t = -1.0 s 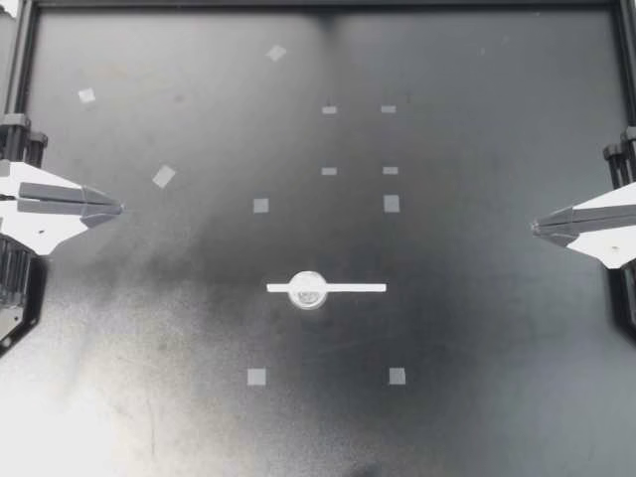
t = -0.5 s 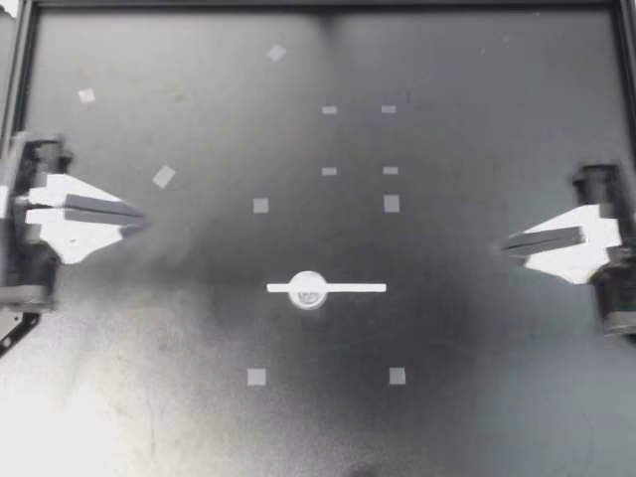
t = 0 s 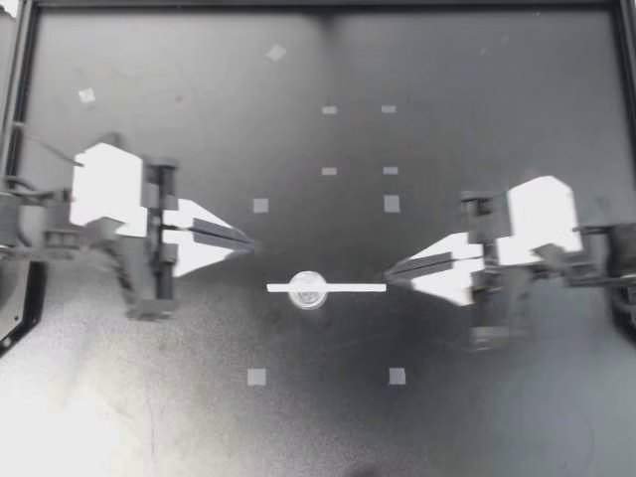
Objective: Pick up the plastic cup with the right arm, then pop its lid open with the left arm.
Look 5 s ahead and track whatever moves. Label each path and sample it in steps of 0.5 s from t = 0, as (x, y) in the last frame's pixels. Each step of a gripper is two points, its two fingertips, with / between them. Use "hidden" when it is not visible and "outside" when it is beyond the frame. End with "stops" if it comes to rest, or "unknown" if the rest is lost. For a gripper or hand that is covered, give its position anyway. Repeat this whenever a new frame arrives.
clear plastic cup: (308, 291) (308, 291) (308, 291) (308, 292) (307, 294) (306, 296) (306, 297) (309, 297) (311, 297) (311, 268) (310, 232)
clear round plastic lid: (308, 289) (308, 289) (308, 289) (307, 290) (303, 293) (298, 295) (296, 297) (299, 298) (303, 298) (306, 266) (309, 227)
robot's left gripper: (242, 243)/(242, 243) (279, 262)/(279, 262) (293, 285)/(293, 285) (291, 286)/(291, 286) (290, 288)/(290, 288) (283, 290)/(283, 290) (283, 292)/(283, 292) (283, 292)/(283, 292) (273, 265)/(273, 266) (242, 216)/(227, 255) (266, 232)/(253, 242)
robot's right gripper: (391, 279)/(391, 270) (343, 319)/(345, 268) (329, 323)/(336, 266) (318, 325)/(325, 268) (313, 324)/(321, 268) (307, 324)/(315, 268) (306, 323)/(312, 275) (312, 319)/(314, 288) (314, 320)/(315, 289) (330, 256)/(330, 220) (310, 251)/(310, 214)

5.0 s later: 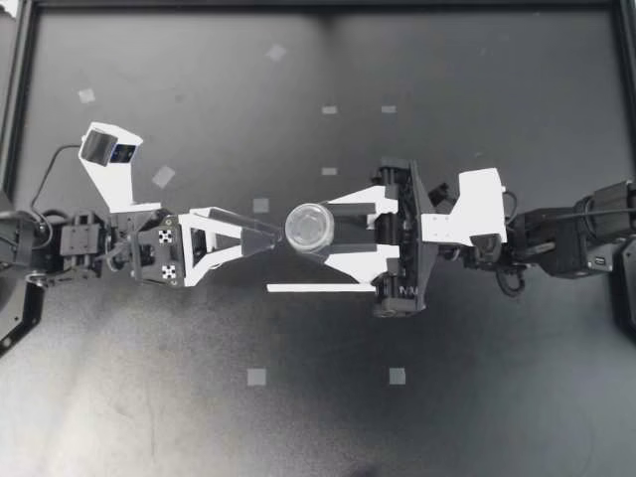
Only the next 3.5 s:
clear plastic cup: (310, 232) (303, 241) (309, 250) (311, 258) (318, 269) (322, 274) stops
clear round plastic lid: (309, 227) (302, 237) (309, 246) (399, 183) (435, 159) stops
robot's left gripper: (266, 232)/(253, 242) (274, 233)/(262, 242) (273, 233)/(261, 243) (271, 232)/(258, 245) (247, 210)/(240, 280) (249, 211)/(245, 284) stops
robot's right gripper: (310, 251)/(310, 214) (303, 262)/(302, 229) (307, 272)/(307, 243) (311, 278)/(311, 251) (313, 292)/(310, 262) (318, 297)/(314, 266) stops

